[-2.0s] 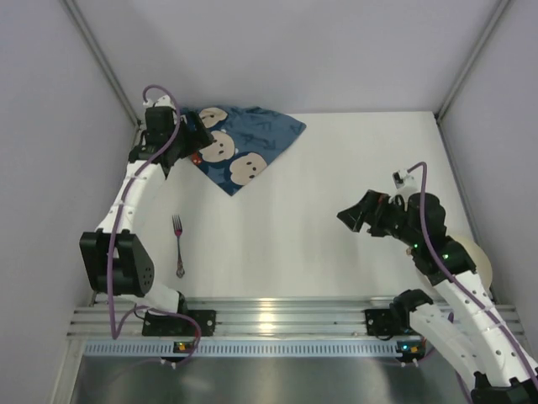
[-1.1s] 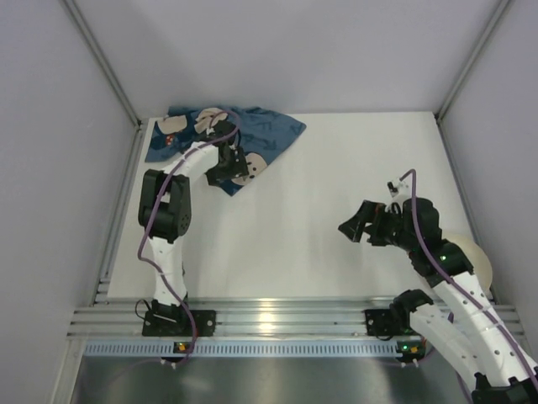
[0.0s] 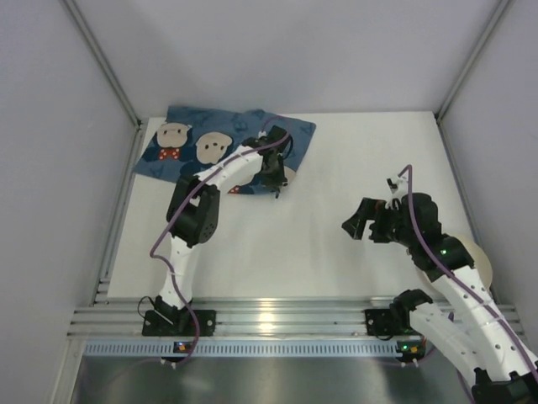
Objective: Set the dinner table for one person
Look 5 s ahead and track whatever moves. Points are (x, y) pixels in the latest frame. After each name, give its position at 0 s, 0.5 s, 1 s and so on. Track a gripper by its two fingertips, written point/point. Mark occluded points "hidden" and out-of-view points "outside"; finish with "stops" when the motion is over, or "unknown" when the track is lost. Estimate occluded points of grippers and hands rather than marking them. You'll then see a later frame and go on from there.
blue cartoon placemat: (225, 151) (249, 173) (272, 185) (278, 191) (280, 193) (280, 193) (290, 200) (294, 205) stops
purple metal fork: hidden (179, 248) (182, 260) (183, 262) hidden hidden hidden hidden (191, 277) stops
robot's left gripper: (277, 190)/(277, 190) (317, 209)/(317, 209) (345, 224)/(353, 222) (324, 207)/(351, 196) (268, 196)/(294, 189) (262, 212)/(288, 208) (282, 232)/(310, 230) (291, 231)/(320, 229) (217, 233)/(247, 227) (191, 249)/(219, 242) (195, 252)/(217, 248)
robot's right gripper: (344, 224)/(370, 225) (351, 224)/(380, 226) (364, 220)/(395, 223) (365, 217)/(397, 220) (348, 223)/(360, 224) (354, 230)/(354, 230) (355, 230)/(355, 230) (351, 230)/(359, 231) (343, 232)/(367, 232) (340, 237)/(363, 238) (340, 238)/(364, 239)

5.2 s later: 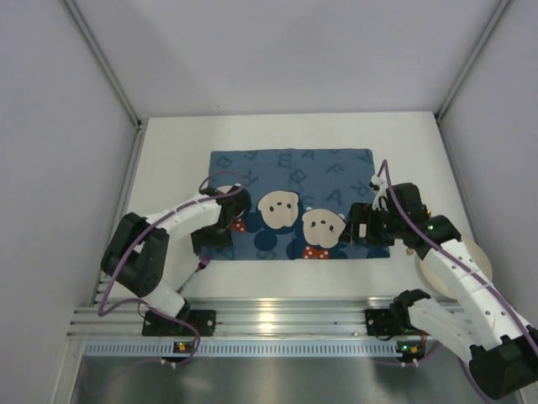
purple metal fork: (191, 277) (190, 277) (196, 265) (224, 228) (287, 194) (323, 199) (326, 204) (328, 207) (339, 208) (344, 209) (344, 210)
robot's left gripper: (196, 254)/(216, 250) (202, 254)/(211, 253) (203, 250)/(203, 250) (231, 202)/(231, 202) (292, 166)/(292, 166) (313, 164)/(313, 164) (313, 169)/(313, 169) (303, 176)/(310, 169) (288, 172)/(298, 166) (318, 195)/(333, 193) (322, 193)/(337, 191)
robot's right gripper: (340, 238)/(364, 239) (340, 239)/(363, 239) (340, 238)/(363, 239) (334, 237)/(355, 237) (319, 217)/(337, 217) (317, 213)/(335, 213) (322, 216)/(323, 216) (326, 214)/(326, 214) (338, 216)/(338, 216) (345, 215)/(345, 215) (343, 218)/(344, 218)

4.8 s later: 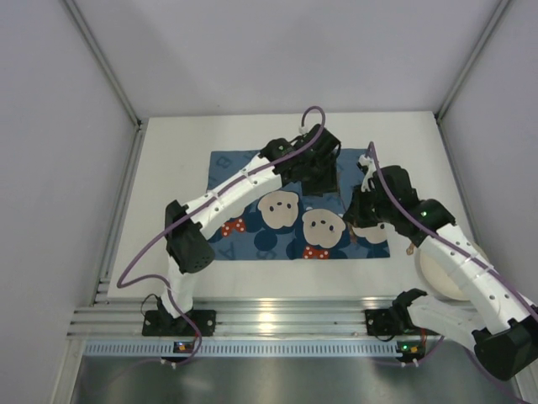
purple metal fork: (345, 210) (341, 211) (340, 211) (340, 211) (331, 212) (283, 213) (257, 211) (234, 209) (228, 210) (223, 211) (221, 211)
robot's left gripper: (321, 194)/(336, 192) (322, 192)/(335, 190) (327, 193)/(337, 191) (330, 194)/(331, 194) (332, 199)/(332, 198) (269, 191)/(269, 191) (245, 189)/(245, 189) (235, 195)/(235, 195) (228, 197)/(233, 197) (206, 187)/(230, 186) (228, 169)/(255, 171)
robot's right gripper: (344, 217)/(345, 217) (342, 219)/(342, 219) (340, 221)/(341, 221) (340, 221)/(341, 221) (329, 218)/(346, 214) (333, 206)/(358, 200) (338, 218)/(363, 213) (341, 225)/(367, 221) (340, 225)/(367, 221) (342, 217)/(371, 214) (361, 199)/(396, 200)

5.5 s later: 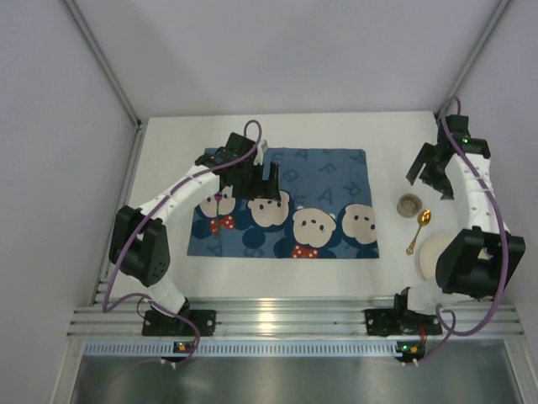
small beige cup: (409, 205) (409, 205) (409, 205) (408, 204) (403, 195) (349, 158) (338, 163) (338, 166) stops
robot's left gripper: (254, 199)/(279, 200) (256, 199)/(281, 200) (257, 201)/(282, 201) (258, 200)/(282, 201) (261, 194)/(285, 196) (259, 192)/(284, 194) (251, 191)/(276, 192) (251, 193)/(275, 195) (252, 208)/(275, 209) (251, 213)/(275, 213) (251, 213)/(275, 213)
robot's right gripper: (415, 185)/(442, 197) (417, 195)/(429, 201) (415, 200)/(425, 205) (415, 209)/(418, 210) (411, 199)/(411, 199) (357, 162)/(358, 162) (347, 168)/(347, 168) (347, 172)/(367, 176) (419, 206)/(439, 217) (417, 228)/(425, 233) (416, 233)/(421, 236)

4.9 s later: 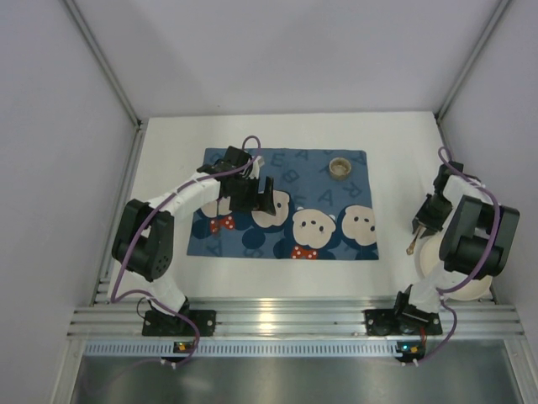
gold spoon: (419, 231) (413, 223) (407, 212) (341, 206) (335, 214) stops
cream round plate: (456, 267) (456, 267) (456, 267) (456, 267) (456, 267) (456, 267) (459, 270) (462, 275) (443, 256) (372, 198) (336, 193)
robot's left gripper: (251, 213)/(275, 213) (251, 213)/(274, 213) (252, 209)/(275, 210) (255, 206)/(278, 206) (253, 207)/(277, 208) (253, 207)/(277, 207) (254, 210)/(277, 209) (254, 210)/(277, 210) (255, 206)/(278, 206) (273, 175)/(298, 180) (303, 171)/(329, 189)
robot's right gripper: (416, 234)/(421, 237) (417, 235)/(420, 237) (420, 234)/(420, 234) (339, 205)/(339, 205) (335, 217)/(335, 217) (344, 195)/(372, 199) (420, 229)/(446, 244) (431, 248)/(446, 258) (422, 242)/(423, 242) (359, 172)/(359, 172) (324, 163)/(325, 164)

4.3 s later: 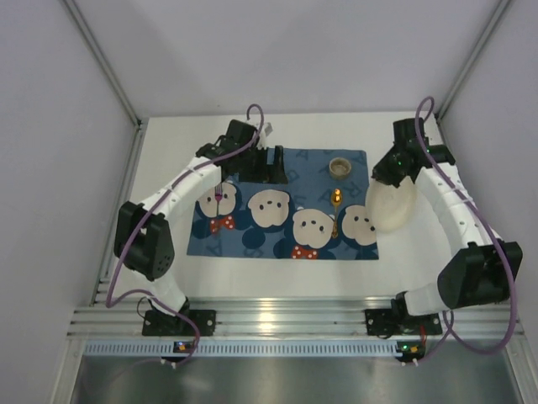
cream round plate: (391, 201) (339, 193) (331, 193) (322, 194) (320, 196) (285, 181) (284, 182) (284, 192) (282, 197) (281, 200) (281, 201)
robot's left gripper: (263, 182)/(287, 183) (304, 174)/(330, 190) (295, 166)/(313, 177) (300, 170)/(301, 171) (298, 175)/(299, 175) (259, 167)/(260, 167) (259, 177)/(259, 177) (260, 187)/(260, 187) (256, 195)/(257, 195) (249, 196)/(263, 193) (233, 182)/(258, 179)
robot's right gripper: (376, 178)/(376, 178) (330, 165)/(330, 166) (315, 156)/(315, 156) (315, 158)/(316, 160) (322, 120)/(330, 151) (412, 108)/(426, 139) (405, 154)/(429, 179) (403, 160)/(428, 185) (401, 163)/(426, 187) (400, 169)/(426, 193) (400, 166)/(425, 188)

